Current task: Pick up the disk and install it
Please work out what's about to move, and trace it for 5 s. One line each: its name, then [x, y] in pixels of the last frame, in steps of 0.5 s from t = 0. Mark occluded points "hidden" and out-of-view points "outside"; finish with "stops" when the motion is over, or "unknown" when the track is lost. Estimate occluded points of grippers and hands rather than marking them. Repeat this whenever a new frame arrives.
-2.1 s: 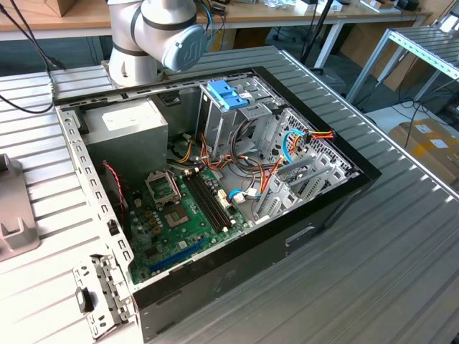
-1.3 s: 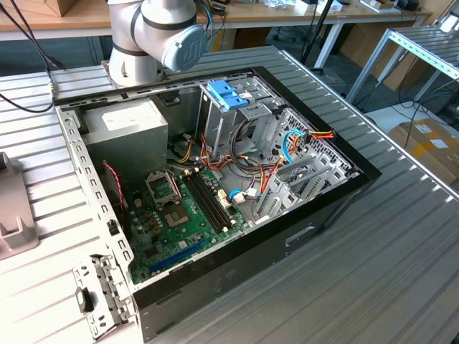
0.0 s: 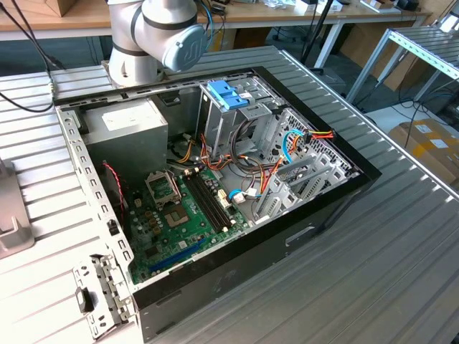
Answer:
gray plastic holder tray: [11, 211] [11, 211] [14, 211] [16, 211] [19, 212] [19, 213] stops

